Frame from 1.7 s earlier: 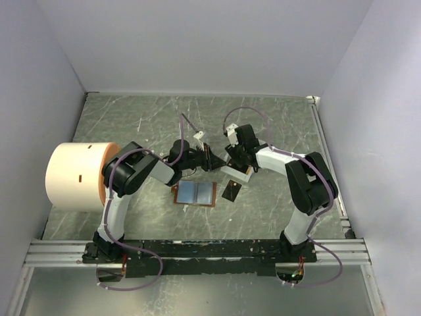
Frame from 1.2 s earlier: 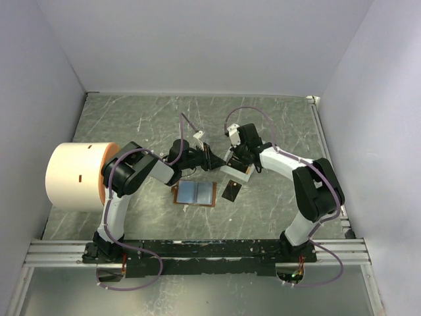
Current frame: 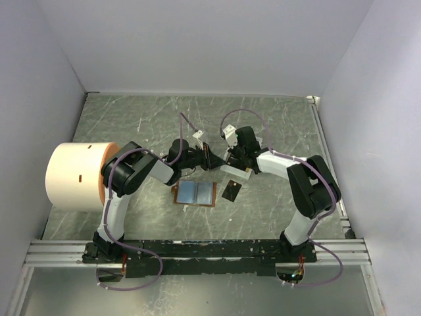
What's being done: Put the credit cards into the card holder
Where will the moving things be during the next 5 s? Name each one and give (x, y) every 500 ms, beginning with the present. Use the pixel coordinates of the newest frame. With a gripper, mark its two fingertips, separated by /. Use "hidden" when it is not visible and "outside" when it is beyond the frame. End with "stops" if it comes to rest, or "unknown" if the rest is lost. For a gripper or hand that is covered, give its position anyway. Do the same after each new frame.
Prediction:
robot's left gripper: (224, 162)/(225, 163) (224, 162)/(225, 163) (224, 162)/(225, 162) (224, 162)/(225, 162) (224, 163)/(224, 163) (222, 161)/(223, 162) (222, 161)/(223, 162) (220, 157)/(224, 159) (220, 152)/(225, 155) (222, 154)/(224, 155) (219, 155)/(220, 156)
robot's right gripper: (242, 154)/(243, 154) (245, 150)/(246, 149) (249, 148)/(250, 147) (248, 146)/(250, 145) (235, 155)/(244, 147) (234, 151)/(236, 149) (240, 152)/(241, 152) (239, 146)/(243, 143) (240, 140)/(250, 134) (238, 148)/(248, 140) (235, 157)/(245, 149)

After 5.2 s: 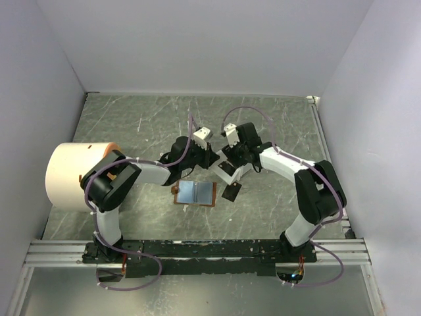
robot's right gripper: (233, 163)/(242, 155) (233, 163)/(242, 155) (233, 156)/(237, 152) (237, 149)/(240, 147) (235, 150)/(237, 148) (236, 149)/(238, 148) (242, 150)/(246, 148) (243, 149)/(247, 147) (244, 147)/(247, 145) (246, 145)/(246, 145) (240, 147)/(245, 143)

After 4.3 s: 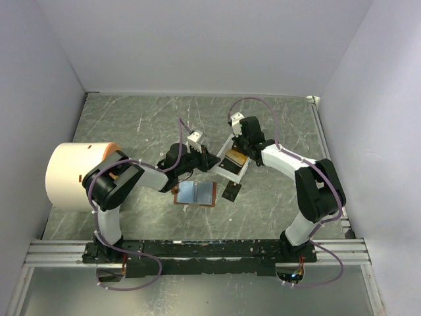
robot's right gripper: (246, 145)/(246, 145) (242, 147)/(245, 144) (239, 148)/(243, 144) (243, 144)/(244, 144) (241, 143)/(241, 142) (238, 153)/(239, 152) (237, 151)/(242, 148) (238, 148)/(243, 143) (239, 144)/(240, 143) (235, 152)/(236, 151) (234, 149)/(237, 145)

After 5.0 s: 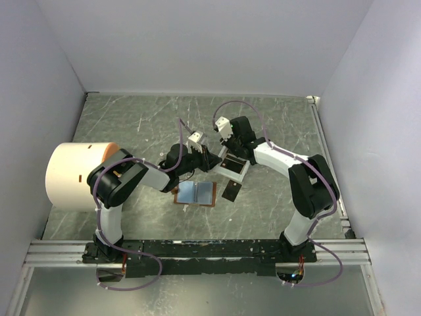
robot's left gripper: (222, 160)/(222, 160) (222, 160)/(222, 160) (220, 160)/(221, 161) (221, 161)/(222, 161) (221, 161)/(222, 161) (221, 161)/(222, 161) (221, 161)/(222, 161) (222, 159)/(223, 159) (217, 144)/(224, 147) (213, 147)/(218, 149) (219, 152)/(220, 153)
robot's right gripper: (234, 149)/(237, 145) (232, 154)/(238, 147) (229, 154)/(236, 146) (236, 151)/(237, 150) (238, 147)/(239, 146) (237, 144)/(239, 142) (234, 150)/(238, 146) (238, 147)/(238, 146) (239, 138)/(240, 138) (238, 137)/(239, 137) (233, 143)/(233, 143)

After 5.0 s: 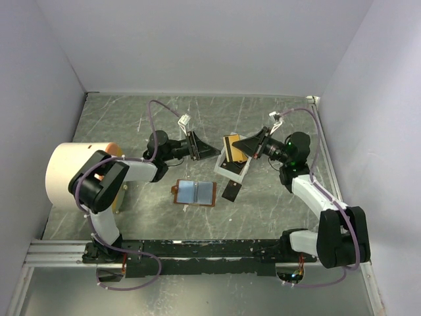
robot's left gripper: (218, 152)/(220, 153) (221, 152)/(222, 152) (222, 153)/(222, 153) (223, 155)/(223, 155) (225, 156)/(224, 156) (225, 156)/(225, 156) (226, 156)/(226, 156) (230, 156)/(230, 157) (226, 158)/(227, 158) (221, 155)/(223, 155) (228, 155)/(230, 155)

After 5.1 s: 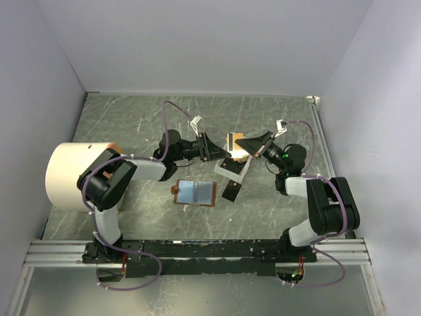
gold card with black stripe: (236, 145) (235, 148) (235, 151) (237, 145) (233, 145) (230, 149) (227, 151) (222, 149) (213, 150) (198, 170) (193, 185)
gold card: (239, 147) (238, 150) (238, 153) (240, 149) (237, 150) (235, 152) (234, 154) (236, 152) (236, 153) (228, 159) (229, 160)
robot's left gripper: (229, 156)/(231, 156) (228, 158)/(228, 158) (217, 159)/(217, 159) (213, 159)/(214, 159) (221, 157)/(223, 157) (222, 158)/(223, 158) (221, 158)/(221, 158) (218, 154)/(218, 154) (209, 154)/(209, 154) (194, 177)/(194, 177) (188, 191)/(188, 191)
robot's right gripper: (237, 140)/(237, 140) (236, 142)/(237, 143) (235, 148)/(235, 148) (239, 141)/(239, 141) (233, 142)/(233, 142) (230, 145)/(230, 145) (229, 148)/(229, 148) (236, 149)/(236, 149) (237, 140)/(238, 141) (234, 148)/(238, 149) (239, 145)/(246, 146)

